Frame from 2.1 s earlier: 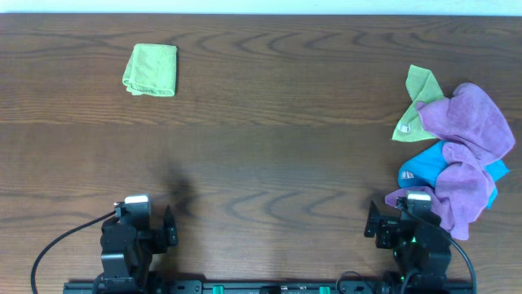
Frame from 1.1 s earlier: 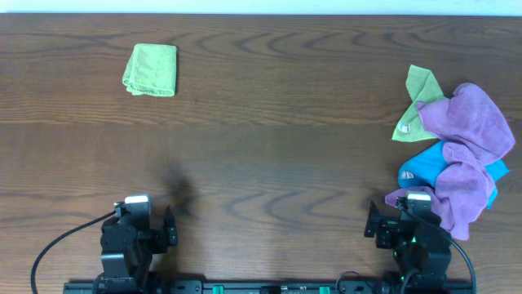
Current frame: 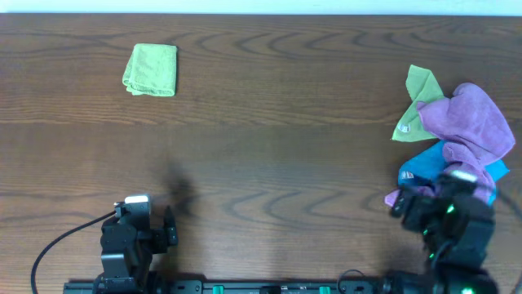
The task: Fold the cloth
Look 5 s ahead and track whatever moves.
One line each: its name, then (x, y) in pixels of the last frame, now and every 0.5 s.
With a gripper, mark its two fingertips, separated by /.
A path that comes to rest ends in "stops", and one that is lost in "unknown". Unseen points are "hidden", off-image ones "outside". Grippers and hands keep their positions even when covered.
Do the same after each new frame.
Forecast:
purple cloth: (454, 191) (454, 191) (454, 191) (454, 191) (454, 191) (452, 190) (401, 187) (348, 180) (314, 170) (294, 163) (294, 163)
robot's right gripper: (401, 186)/(447, 199) (450, 159)/(496, 189) (453, 155)/(495, 182) (449, 141)/(492, 161) (441, 153)/(464, 162) (465, 151)/(465, 151) (436, 159)/(436, 159) (351, 160)/(351, 160) (293, 132)/(293, 132) (312, 101)/(347, 97) (306, 185)/(338, 169)

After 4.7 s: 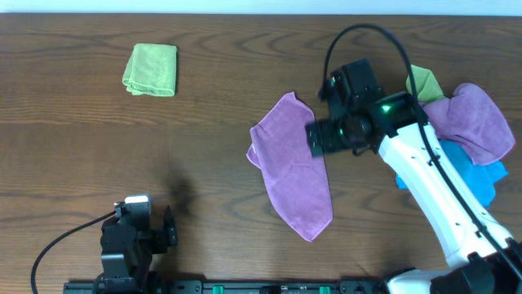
purple cloth: (294, 163) (294, 163) (294, 163) (293, 164) (287, 166) (276, 155) (273, 146) (271, 137) (285, 133) (311, 133) (331, 133)
robot's left gripper: (127, 212)/(167, 210) (127, 212)/(167, 210) (127, 212)/(167, 210) (127, 212)/(167, 210) (127, 212)/(167, 210) (127, 212)/(167, 210) (127, 212)/(167, 210) (127, 212)/(167, 209) (127, 211)/(168, 209) (129, 211)/(170, 210) (144, 206)/(183, 210)
robot's right gripper: (309, 146)/(346, 136) (297, 212)/(323, 194) (287, 229)/(310, 209) (290, 225)/(312, 208) (297, 222)/(297, 222) (255, 193)/(255, 193) (246, 177)/(246, 177) (256, 124)/(256, 124) (329, 106)/(330, 106) (360, 128)/(388, 142) (332, 104)/(357, 104)

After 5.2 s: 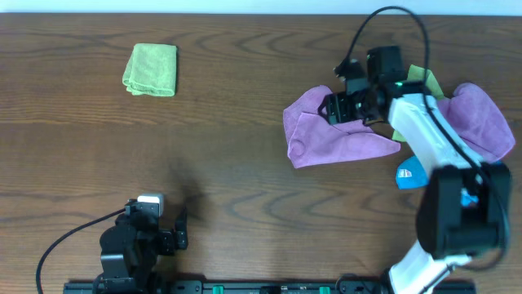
purple cloth: (331, 133) (323, 135) (317, 142) (308, 164) (306, 167) (308, 167) (309, 168) (310, 168) (316, 170) (321, 170) (321, 170)
robot's left gripper: (146, 206)/(185, 210) (147, 206)/(186, 211) (147, 206)/(186, 211) (147, 206)/(186, 211) (147, 206)/(186, 211) (147, 206)/(186, 211) (147, 206)/(186, 211) (147, 206)/(186, 211) (150, 209)/(187, 208) (171, 207)/(198, 200) (194, 180)/(218, 160)
robot's right gripper: (319, 112)/(341, 107) (304, 128)/(316, 123) (304, 118)/(305, 117) (299, 169)/(308, 164) (319, 185)/(319, 185) (324, 176)/(349, 169) (307, 151)/(326, 146) (323, 143)/(323, 143) (358, 142)/(358, 142) (371, 148)/(371, 148) (369, 144)/(369, 144)

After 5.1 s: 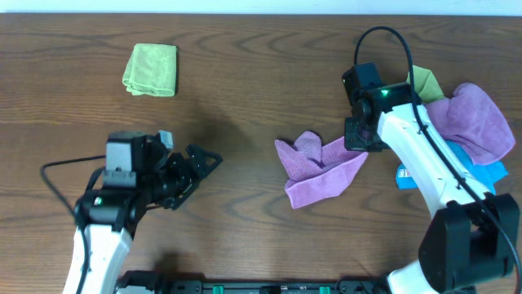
purple cloth: (321, 170) (321, 170) (321, 170) (321, 170) (321, 170) (321, 170) (321, 169) (308, 143) (289, 103) (278, 68) (278, 75)
robot's left gripper: (198, 182)/(220, 159) (249, 183)/(269, 156) (274, 202)/(290, 168) (286, 209)/(300, 174) (292, 209)/(305, 174) (294, 207)/(305, 177) (301, 197)/(304, 190) (297, 151)/(297, 150) (261, 64)/(261, 63) (239, 46)/(239, 45) (235, 36)/(236, 35)
robot's right gripper: (369, 144)/(369, 144) (368, 143)/(368, 143) (368, 143)/(368, 143) (368, 142)/(368, 142) (368, 142)/(368, 142) (365, 140)/(365, 140) (365, 140)/(365, 140) (360, 123)/(360, 123) (338, 74)/(338, 74) (336, 38)/(336, 38) (336, 39)/(336, 39)

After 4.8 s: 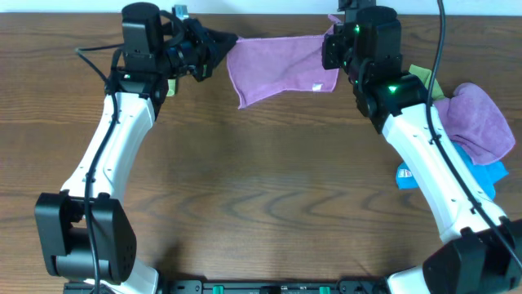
purple cloth: (280, 66) (273, 91) (291, 153) (293, 154) (295, 154) (297, 154) (299, 153) (297, 148) (297, 146) (288, 140) (287, 139)
robot's left gripper: (235, 37)/(235, 36) (232, 92)/(232, 92) (227, 148)/(228, 147) (244, 179)/(261, 164) (264, 174)/(283, 162) (271, 183)/(289, 171) (281, 188)/(288, 184) (278, 172)/(279, 172) (262, 166)/(263, 165) (248, 146)/(249, 145) (239, 137)/(240, 137)
robot's right gripper: (336, 27)/(336, 27) (324, 89)/(324, 89) (328, 145)/(328, 145) (327, 152)/(327, 152) (326, 149)/(326, 149) (324, 146)/(324, 146) (324, 146)/(324, 146) (328, 148)/(328, 148) (339, 146)/(339, 146) (325, 107)/(325, 107) (318, 102)/(318, 102)

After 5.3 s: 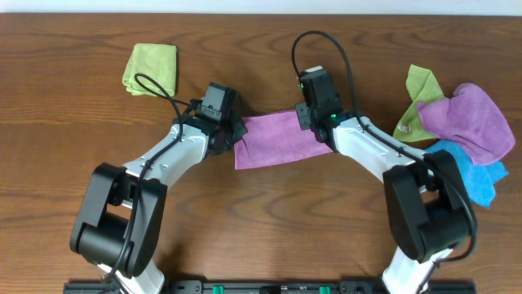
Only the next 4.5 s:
purple cloth: (286, 139) (286, 137) (288, 135) (290, 134) (290, 134) (290, 133) (288, 130) (282, 130) (270, 135) (263, 139)
robot's left gripper: (235, 133)/(236, 132) (223, 136)/(240, 124) (217, 122)/(235, 109) (245, 126)/(245, 126) (244, 136)/(244, 136) stops
robot's right gripper: (315, 104)/(315, 104) (309, 108)/(331, 101) (310, 100)/(347, 93) (340, 110)/(375, 119) (324, 116)/(352, 127) (321, 118)/(344, 128) (316, 123)/(316, 123) (309, 108)/(309, 108) (274, 111)/(274, 111) (258, 122)/(258, 122)

